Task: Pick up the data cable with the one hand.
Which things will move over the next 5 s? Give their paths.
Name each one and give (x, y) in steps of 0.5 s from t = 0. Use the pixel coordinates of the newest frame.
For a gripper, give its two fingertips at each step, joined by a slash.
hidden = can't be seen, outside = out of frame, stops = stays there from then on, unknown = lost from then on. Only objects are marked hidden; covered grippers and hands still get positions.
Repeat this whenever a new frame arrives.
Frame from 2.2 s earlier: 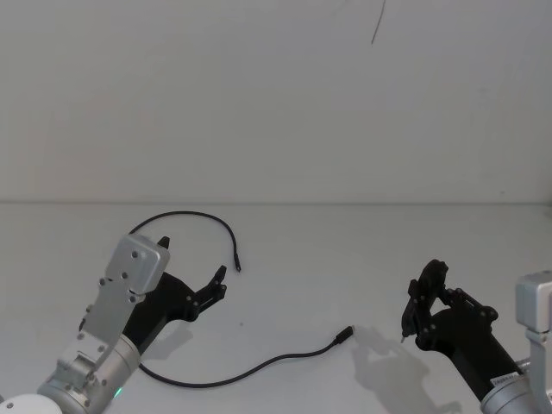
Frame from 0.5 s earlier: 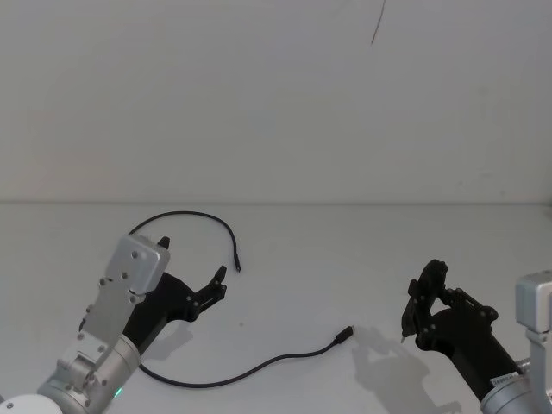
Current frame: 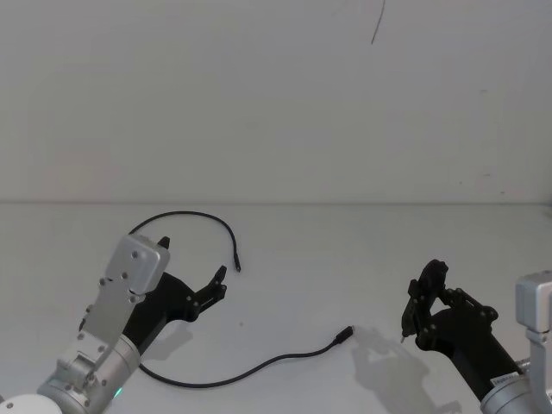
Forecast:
black data cable: (205, 304) (205, 304) (205, 304) (205, 304) (205, 304) (205, 304) (205, 304) (205, 304) (203, 301) (199, 297) (197, 295)
robot's left gripper: (170, 238)/(224, 269) (184, 250)/(232, 287) (200, 272)/(236, 318) (220, 289)/(250, 336) (237, 303)/(266, 350) (248, 311)/(278, 357) (253, 315)/(283, 361) (254, 318)/(284, 365) (259, 326)/(281, 360) (264, 337)/(272, 350) (266, 342)/(268, 345)

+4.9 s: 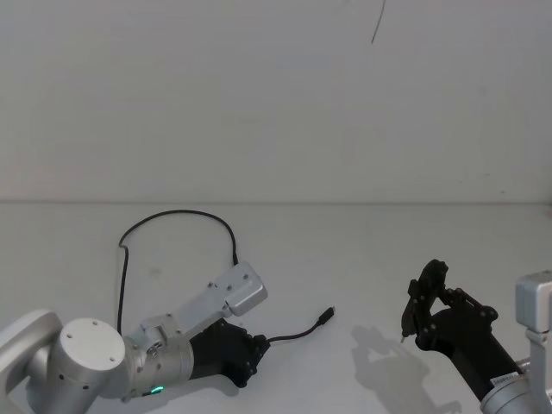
black data cable: (197, 295) (198, 294) (191, 290) (187, 289) stops
black test pen: (423, 298) (420, 285) (414, 259) (404, 247) (385, 243) (366, 245) (354, 248) (355, 248) (359, 248) stops
robot's left gripper: (266, 342)/(268, 345) (266, 339)/(268, 343) (244, 331)/(246, 335) (230, 330)/(232, 334) (226, 330)/(228, 334) stops
robot's right gripper: (416, 286)/(432, 282) (414, 273)/(429, 269) (407, 247)/(423, 242) (400, 234)/(416, 229) (378, 230)/(392, 227) (359, 232)/(373, 229) (351, 235)/(364, 232) (352, 235)/(365, 233) (356, 235)/(370, 233) stops

